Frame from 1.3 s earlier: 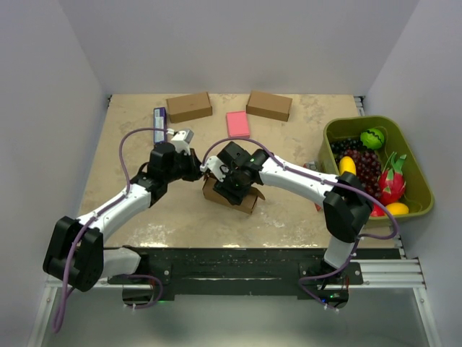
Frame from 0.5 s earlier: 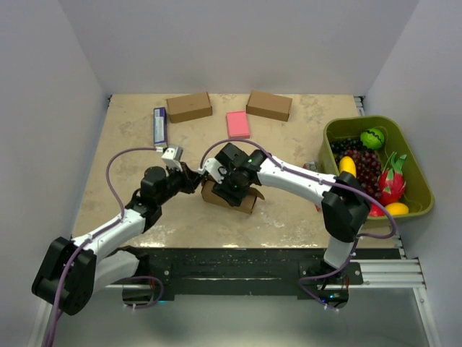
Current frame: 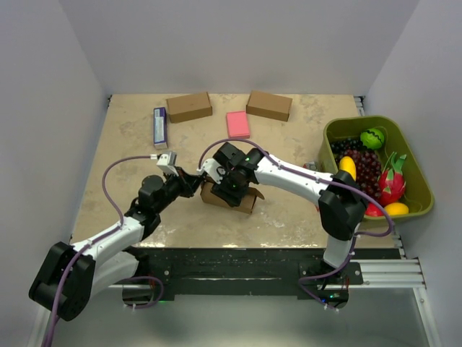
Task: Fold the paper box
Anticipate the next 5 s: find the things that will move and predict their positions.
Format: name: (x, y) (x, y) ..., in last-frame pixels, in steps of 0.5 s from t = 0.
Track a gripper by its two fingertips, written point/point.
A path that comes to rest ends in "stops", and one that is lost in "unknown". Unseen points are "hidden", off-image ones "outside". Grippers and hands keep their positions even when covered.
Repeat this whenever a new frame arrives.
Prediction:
robot's left gripper: (203, 178)/(203, 178) (203, 180)/(203, 180) (206, 174)/(206, 174) (203, 180)/(203, 180) (202, 182)/(202, 182) (204, 179)/(204, 179) (205, 178)/(205, 178) (199, 187)/(205, 188) (198, 186)/(204, 187) (201, 187)/(201, 187) (205, 187)/(205, 187)
robot's right gripper: (232, 204)/(237, 193) (232, 205)/(237, 193) (233, 203)/(238, 192) (233, 204)/(238, 193) (232, 204)/(237, 193) (232, 200)/(246, 181) (252, 188)/(274, 175) (261, 199)/(277, 191) (262, 201)/(275, 194) (262, 199)/(266, 197) (261, 200)/(261, 200)

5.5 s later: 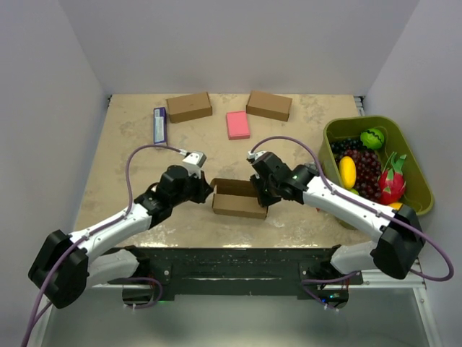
brown cardboard box: (240, 199) (245, 193) (249, 195) (255, 195) (255, 199) (256, 199) (259, 194) (262, 191) (261, 194) (260, 198) (259, 198)
robot's left gripper: (212, 189)/(212, 189) (213, 187)/(213, 187) (216, 187)/(216, 187) (222, 183)/(222, 183) (225, 179)/(225, 179) (226, 181)/(226, 181) (231, 186)/(231, 186) (231, 185)/(231, 185) (227, 186)/(227, 186) (223, 188)/(223, 188) (222, 188)/(222, 188)
robot's right gripper: (259, 201)/(263, 200) (247, 194)/(266, 176) (237, 189)/(253, 168) (248, 191)/(265, 169) (247, 203)/(261, 184) (238, 233)/(248, 219) (236, 217)/(249, 203) (236, 213)/(251, 195) (240, 191)/(257, 169) (246, 185)/(259, 161) (244, 188)/(252, 167)

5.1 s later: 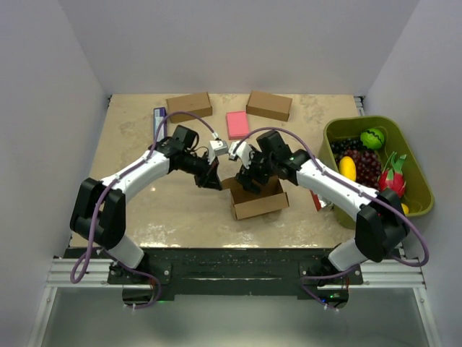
brown cardboard box: (258, 198) (252, 201) (249, 202) (248, 203) (247, 206) (247, 211) (249, 213) (245, 215) (242, 217) (244, 221) (245, 225)
robot's left gripper: (222, 188)/(222, 188) (217, 174)/(223, 183) (194, 162)/(212, 173) (212, 210)/(217, 213) (222, 208)/(226, 210) (228, 205)/(231, 207) (230, 203)/(233, 205) (214, 182)/(228, 189) (204, 166)/(216, 184) (214, 180)/(220, 201) (212, 180)/(218, 201)
robot's right gripper: (244, 187)/(251, 169) (249, 185)/(250, 181) (249, 185)/(249, 185) (247, 187)/(248, 186) (242, 195)/(245, 190) (234, 212)/(244, 197) (235, 214)/(247, 198) (240, 212)/(247, 200) (232, 220)/(235, 206) (236, 231)/(237, 217) (237, 228)/(238, 215)

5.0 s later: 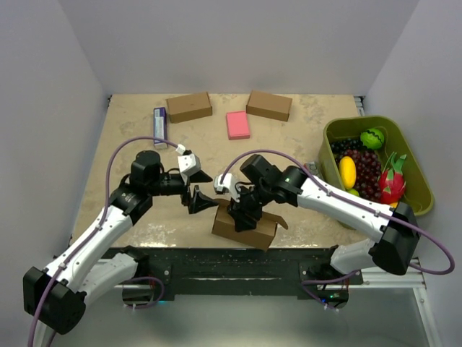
brown cardboard box: (245, 225) (245, 222) (247, 219) (248, 215) (247, 218) (245, 219) (244, 219) (243, 218) (242, 216) (243, 214) (244, 210)
robot's left gripper: (212, 180)/(218, 202) (213, 183)/(218, 196) (218, 194)/(219, 197) (225, 191)/(225, 191) (223, 197)/(223, 197) (221, 198)/(221, 198) (219, 198)/(219, 198) (217, 197)/(217, 197) stops
robot's right gripper: (237, 228)/(238, 215) (236, 226)/(238, 212) (237, 224)/(239, 210) (239, 215)/(244, 202) (237, 218)/(242, 206) (236, 218)/(241, 206) (235, 218)/(240, 205) (234, 216)/(239, 204) (232, 214)/(238, 202) (233, 212)/(239, 200) (234, 211)/(240, 198)

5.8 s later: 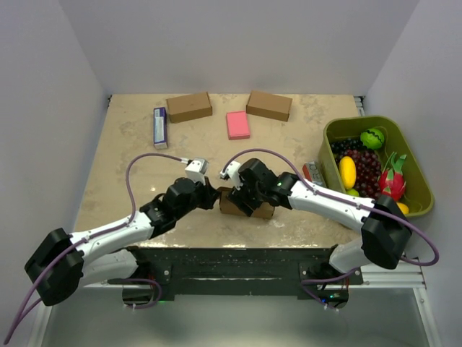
robot's right gripper: (242, 207)/(252, 191) (242, 208)/(251, 193) (240, 209)/(249, 194) (240, 209)/(249, 194) (240, 208)/(249, 194) (240, 208)/(249, 194) (241, 207)/(250, 194) (240, 208)/(248, 194) (241, 207)/(250, 194) (254, 192)/(276, 178) (271, 194)/(291, 186)

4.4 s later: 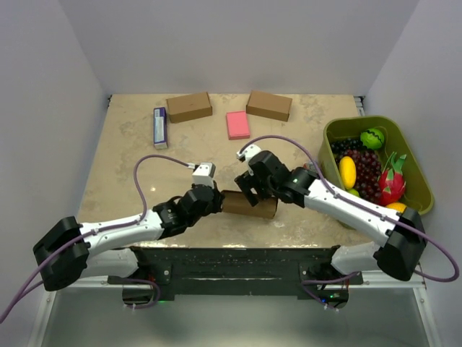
robot's right gripper: (250, 194)/(269, 179) (272, 192)/(292, 184) (273, 204)/(294, 198) (274, 197)/(290, 193) (278, 196)/(280, 196) (279, 197)/(279, 197) (274, 196)/(274, 196) stops

